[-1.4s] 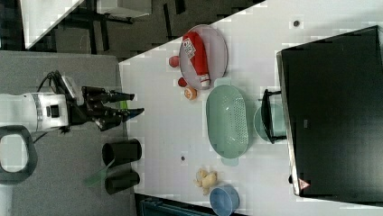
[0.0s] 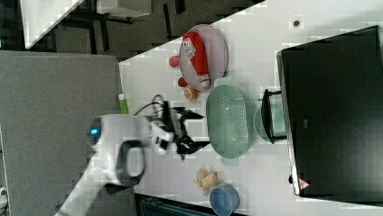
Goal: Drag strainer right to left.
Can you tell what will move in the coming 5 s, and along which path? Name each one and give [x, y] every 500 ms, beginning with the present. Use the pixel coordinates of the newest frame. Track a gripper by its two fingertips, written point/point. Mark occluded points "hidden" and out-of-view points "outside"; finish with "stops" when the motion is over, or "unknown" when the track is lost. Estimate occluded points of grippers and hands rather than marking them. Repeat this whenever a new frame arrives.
green oval strainer: [228, 122] [228, 122] [225, 122] [220, 123] [209, 126] [198, 130] [186, 131] [175, 131] [165, 130] [160, 129] [160, 129]
black robot gripper: [204, 117]/[210, 142] [224, 116]/[228, 140] [224, 117]/[228, 140] [218, 119]/[222, 142] [205, 122]/[207, 144] [193, 126]/[194, 147] [183, 127]/[185, 147] [174, 127]/[175, 146] [165, 127]/[167, 145] [158, 124]/[161, 144] [143, 120]/[146, 143]

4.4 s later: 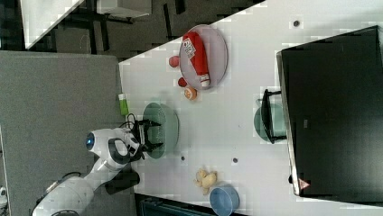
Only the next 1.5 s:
black robot gripper: [161, 125]/[163, 144] [146, 121]/[149, 143] [131, 117]/[135, 142] [120, 109]/[132, 136]

